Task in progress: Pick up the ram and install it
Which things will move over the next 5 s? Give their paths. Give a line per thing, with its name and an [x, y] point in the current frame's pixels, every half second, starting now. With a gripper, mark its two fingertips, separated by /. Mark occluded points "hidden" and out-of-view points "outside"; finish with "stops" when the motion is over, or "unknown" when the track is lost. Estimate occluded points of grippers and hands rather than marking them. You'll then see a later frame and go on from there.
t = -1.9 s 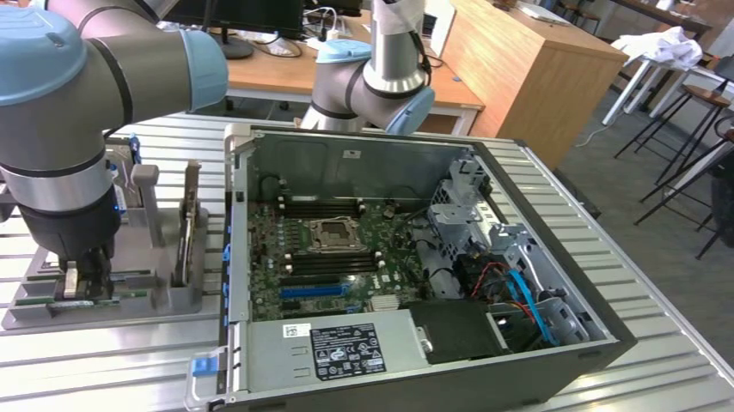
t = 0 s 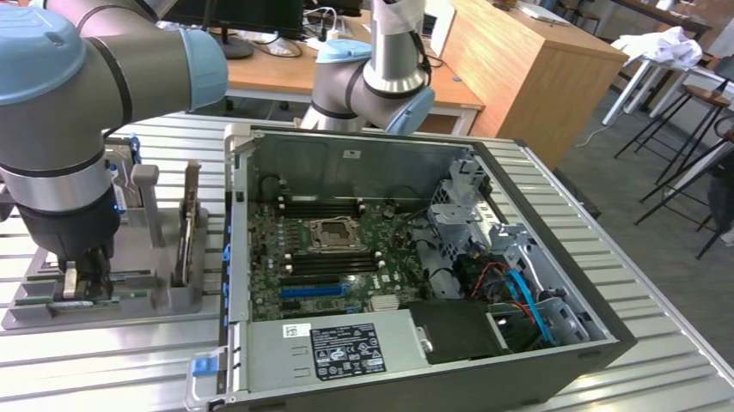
green RAM module: [81, 303] [81, 300] [80, 298] [79, 294] [77, 290] [75, 286] [74, 282] [72, 278] [70, 273] [68, 269] [66, 262]
gripper: [101, 296]/[101, 297] [101, 295]/[101, 296] [100, 293]/[100, 293] [99, 289]/[99, 290] [98, 285]/[97, 286] [96, 281]/[96, 282] [95, 277]/[95, 278] [93, 272]/[93, 273] [92, 267]/[91, 268] [90, 262]/[89, 263] [88, 258]/[88, 259]

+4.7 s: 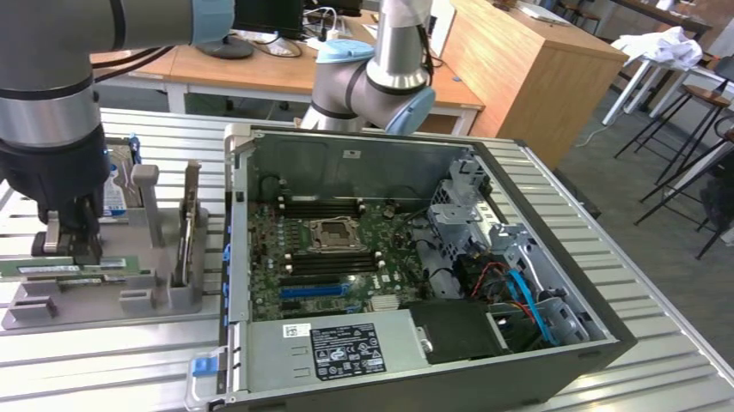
green RAM module: [68, 267] [65, 259] [62, 251] [59, 243] [56, 236] [54, 230] [52, 225] [50, 221] [49, 216] [47, 211] [45, 206]
gripper: [89, 260]/[89, 261] [87, 256]/[87, 257] [86, 251]/[85, 252] [84, 246]/[84, 247] [79, 232]/[78, 233] [77, 226]/[76, 227] [75, 221]/[74, 222] [73, 215]/[72, 216] [70, 210]/[70, 211] [68, 204]/[67, 205] [65, 198]/[65, 199]

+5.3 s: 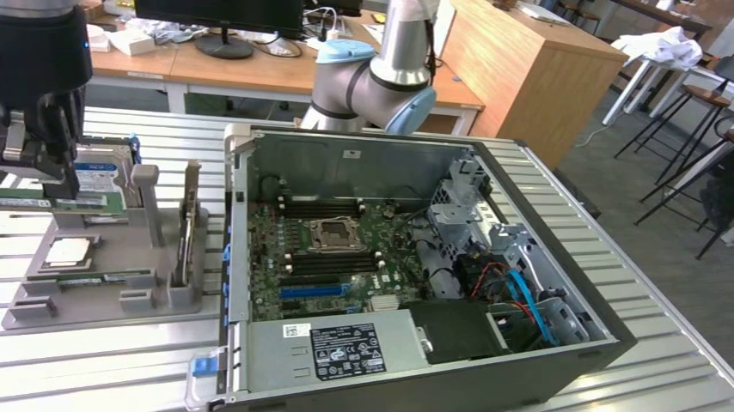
green RAM module: [44, 201] [41, 194] [39, 187] [37, 180] [36, 178] [35, 177] [34, 175] [38, 175] [44, 174] [55, 173] [65, 173]
gripper: [63, 193]/[63, 194] [60, 186]/[60, 187] [58, 179]/[57, 180] [55, 173]/[55, 174] [54, 169]/[53, 170] [53, 167]/[53, 168] [53, 167]/[53, 168] [56, 167]/[55, 168] [61, 167]/[60, 168] [71, 166]/[71, 167] [84, 166]/[83, 167]

